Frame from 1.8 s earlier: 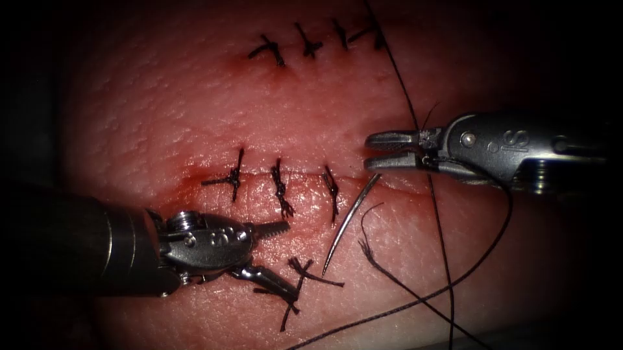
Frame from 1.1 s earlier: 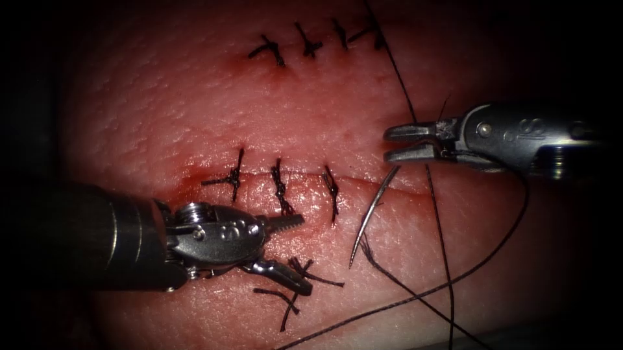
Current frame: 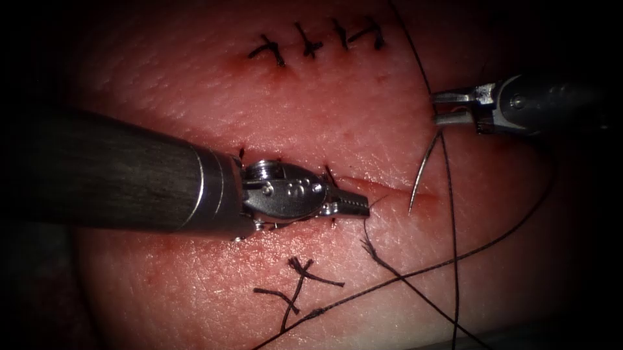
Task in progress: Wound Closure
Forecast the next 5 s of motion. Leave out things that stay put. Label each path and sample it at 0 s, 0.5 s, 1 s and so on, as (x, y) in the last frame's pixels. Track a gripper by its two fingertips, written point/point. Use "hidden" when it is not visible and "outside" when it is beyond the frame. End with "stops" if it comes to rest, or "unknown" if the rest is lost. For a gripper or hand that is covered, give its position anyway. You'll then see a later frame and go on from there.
curved suture needle: (432, 147) (436, 141) (439, 133) (436, 119) (433, 116) (433, 116) (429, 116) (423, 117) (417, 118) (404, 117) (398, 120)
black suture thread: (467, 254) (469, 253) (469, 250) (461, 240) (455, 234) (454, 233) (450, 236) (443, 241) (436, 247) (430, 250) (426, 254)
left gripper: (369, 203)/(369, 213) (373, 215)/(372, 225) (373, 227)/(372, 237) (362, 236)/(360, 247) (364, 225)/(363, 238) (367, 197)/(370, 219) (365, 193)/(369, 215) (360, 206)/(363, 223) (354, 218)/(357, 230) (352, 222)/(354, 232) (350, 223)/(352, 233)
right gripper: (432, 98)/(435, 121) (435, 96)/(438, 119) (436, 92)/(440, 115) (432, 84)/(434, 105) (429, 84)/(430, 103) (429, 84)/(430, 103) (425, 85)/(426, 104) (419, 87)/(419, 105) (412, 89)/(412, 107) (398, 89)/(397, 106) (392, 94)/(391, 111)

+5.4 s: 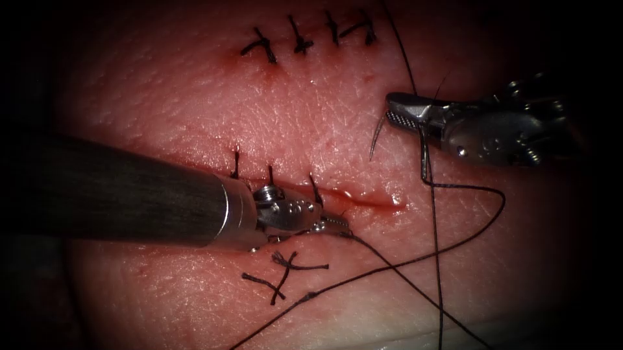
curved suture needle: (394, 122) (389, 132) (384, 142) (372, 173) (359, 210) (370, 206) (387, 189) (396, 172) (393, 142) (384, 148) (377, 153)
black suture thread: (423, 258) (420, 261) (416, 264) (407, 267) (395, 271) (406, 267) (419, 269) (425, 256) (427, 239) (415, 242) (401, 241)
left gripper: (349, 223)/(351, 233) (348, 224)/(351, 235) (348, 225)/(351, 236) (345, 225)/(348, 236) (343, 225)/(345, 235) (346, 223)/(348, 233) (349, 201)/(351, 213) (362, 214)/(363, 223) (362, 225)/(363, 233) (358, 226)/(359, 235) (355, 228)/(356, 237)
right gripper: (387, 98)/(386, 116) (380, 108)/(379, 125) (373, 118)/(372, 135) (357, 149)/(356, 165) (338, 186)/(338, 200) (346, 182)/(345, 196) (365, 163)/(364, 180) (375, 140)/(373, 157) (377, 111)/(376, 129) (365, 121)/(365, 140) (357, 126)/(359, 146)

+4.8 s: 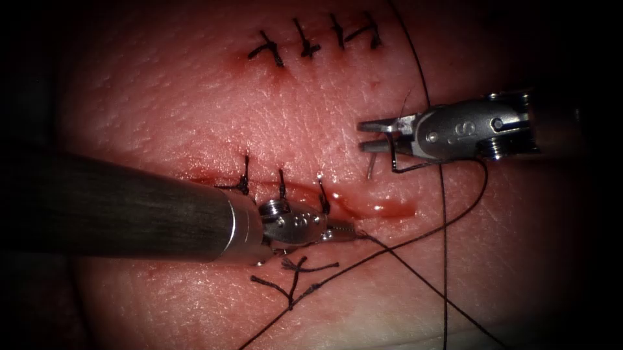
curved suture needle: (379, 152) (375, 156) (369, 169) (364, 186) (361, 201) (360, 210) (362, 192) (361, 192) (360, 191) (358, 190) (355, 205)
black suture thread: (407, 243) (392, 238) (368, 235) (357, 242) (357, 254) (360, 263) (367, 249) (366, 249) (364, 245) (362, 241) (359, 248)
right gripper: (357, 126)/(359, 147) (357, 124)/(359, 145) (350, 122)/(349, 143) (346, 132)/(342, 156) (347, 149)/(341, 181) (351, 161)/(347, 201) (391, 143)/(384, 189) (385, 118)/(378, 160) (373, 122)/(367, 151) (361, 125)/(356, 141) (357, 146)/(352, 159)

